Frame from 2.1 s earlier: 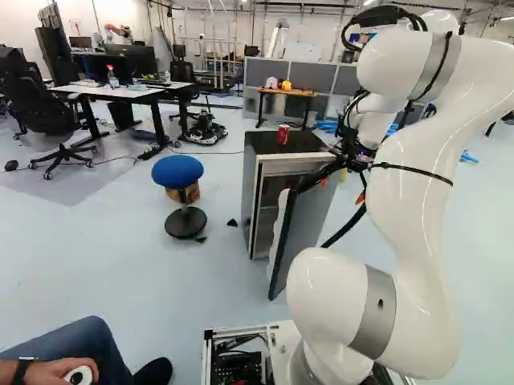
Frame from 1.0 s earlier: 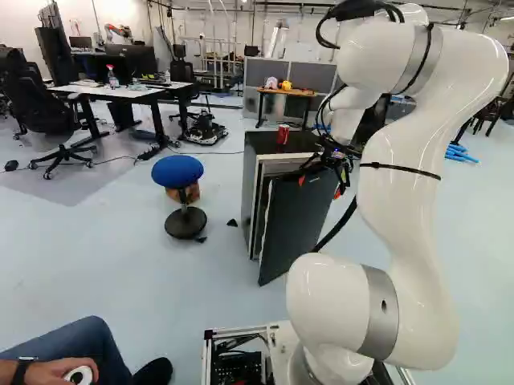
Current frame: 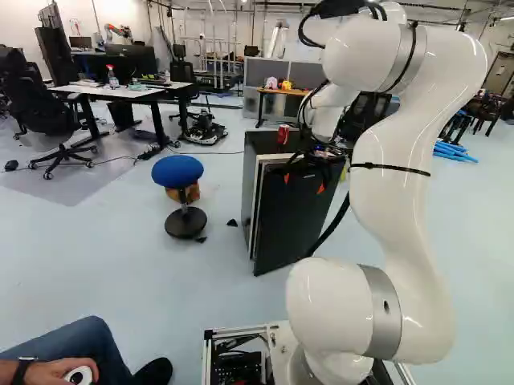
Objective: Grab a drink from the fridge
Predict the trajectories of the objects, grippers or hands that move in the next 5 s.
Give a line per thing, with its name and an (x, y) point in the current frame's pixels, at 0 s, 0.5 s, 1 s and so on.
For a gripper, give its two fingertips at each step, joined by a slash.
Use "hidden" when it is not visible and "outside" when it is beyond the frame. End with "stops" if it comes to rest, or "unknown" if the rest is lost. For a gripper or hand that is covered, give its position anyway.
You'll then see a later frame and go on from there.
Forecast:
robot's right gripper: (286, 182)/(316, 192) (280, 180)/(309, 188) (279, 177)/(308, 186) (279, 175)/(308, 183) (280, 173)/(308, 180) (280, 175)/(308, 183) (280, 179)/(310, 187) (281, 174)/(310, 182) (283, 166)/(312, 174) (285, 153)/(314, 160) (288, 138)/(317, 144)

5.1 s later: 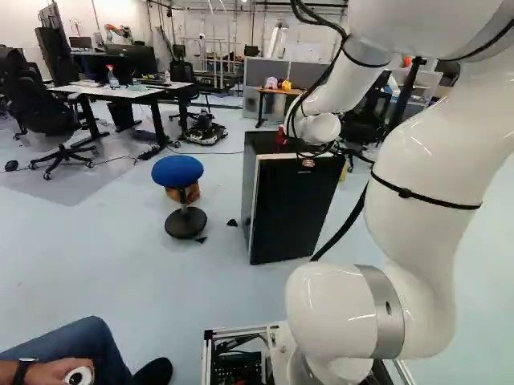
robot's right gripper: (288, 135)/(317, 141) (288, 129)/(317, 133) (286, 128)/(315, 131) (281, 131)/(309, 133) (278, 131)/(305, 132) (277, 132)/(303, 134) (276, 130)/(302, 132) (275, 129)/(300, 131) (275, 131)/(300, 133) stops

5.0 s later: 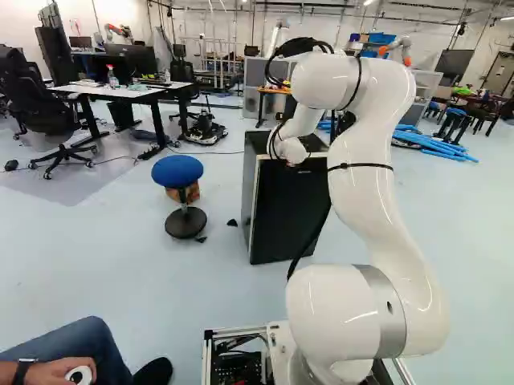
robot's right gripper: (273, 130)/(296, 133) (278, 130)/(290, 132) (280, 127)/(289, 128) (281, 120)/(291, 122) (281, 118)/(291, 119) (281, 118)/(291, 119) (281, 118)/(290, 120) (279, 120)/(289, 121) (277, 124)/(288, 125) (275, 133)/(287, 134) (274, 147)/(286, 148)

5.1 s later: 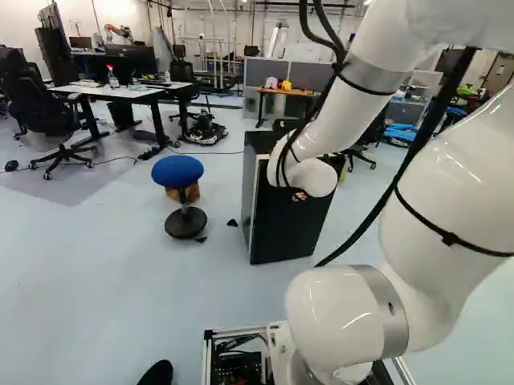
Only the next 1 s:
red soda can: hidden (282, 164) (282, 174)
robot's right gripper: (273, 150)/(286, 151) (273, 163)/(286, 163) (273, 171)/(286, 171)

